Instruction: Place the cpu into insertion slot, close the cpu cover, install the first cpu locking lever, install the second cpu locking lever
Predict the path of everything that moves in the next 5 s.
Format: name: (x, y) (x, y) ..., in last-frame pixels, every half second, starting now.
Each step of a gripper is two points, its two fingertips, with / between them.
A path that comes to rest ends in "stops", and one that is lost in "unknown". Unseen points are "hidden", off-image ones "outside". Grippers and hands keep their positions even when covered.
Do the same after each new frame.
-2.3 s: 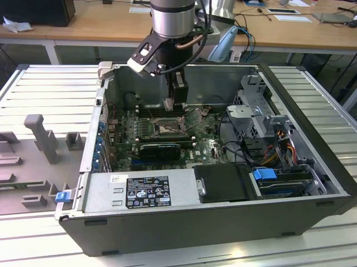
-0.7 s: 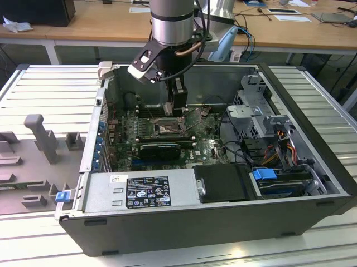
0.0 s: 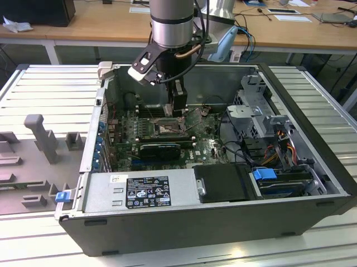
silver cpu chip: (174, 110) (174, 111) (174, 112) (173, 112) (173, 113) (173, 114) (173, 115) (173, 115) stops
gripper: (177, 117)/(173, 105) (176, 117)/(173, 106) (176, 118)/(173, 107) (176, 119)/(173, 108) (176, 120)/(173, 109) (176, 121)/(173, 109) (176, 122)/(173, 110) (176, 122)/(173, 111) stops

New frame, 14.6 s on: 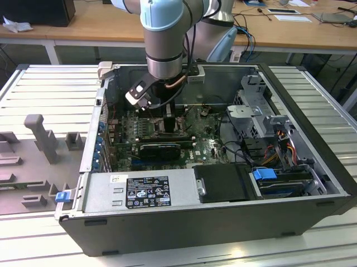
gripper: (169, 133)/(168, 120) (170, 131)/(168, 118) (169, 128)/(169, 122) (169, 124)/(169, 124) (169, 124)/(169, 124) (169, 123)/(169, 123) (169, 121)/(169, 121) (170, 120)/(170, 120) (171, 120)/(171, 120) (172, 114)/(172, 114) (173, 113)/(173, 113)

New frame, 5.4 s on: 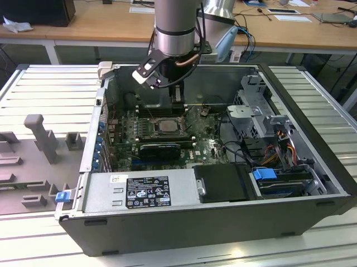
gripper: (176, 113)/(176, 113) (178, 113)/(178, 113) (180, 113)/(180, 113) (183, 113)/(183, 113) (186, 113)/(186, 113) (188, 113)/(188, 113) (190, 111)/(190, 110) (194, 111)/(194, 110) (197, 110)/(196, 110) (199, 110)/(199, 110) (202, 110)/(202, 110)

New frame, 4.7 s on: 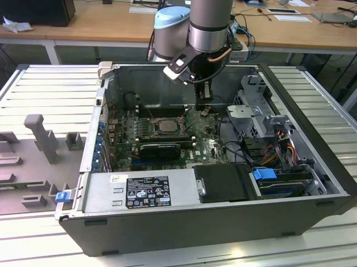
metal cpu socket cover: (192, 119) (191, 119) (191, 118) (190, 118) (188, 117) (185, 117) (182, 116) (176, 120) (169, 126) stops
gripper: (200, 110)/(200, 110) (204, 111)/(204, 111) (203, 114)/(203, 114) (200, 114)/(200, 114) (198, 114)/(198, 114) (195, 114)/(195, 114) (192, 114)/(192, 114) (187, 114)/(187, 114) (181, 116)/(181, 116) (180, 118)/(180, 117) (179, 118)/(179, 118)

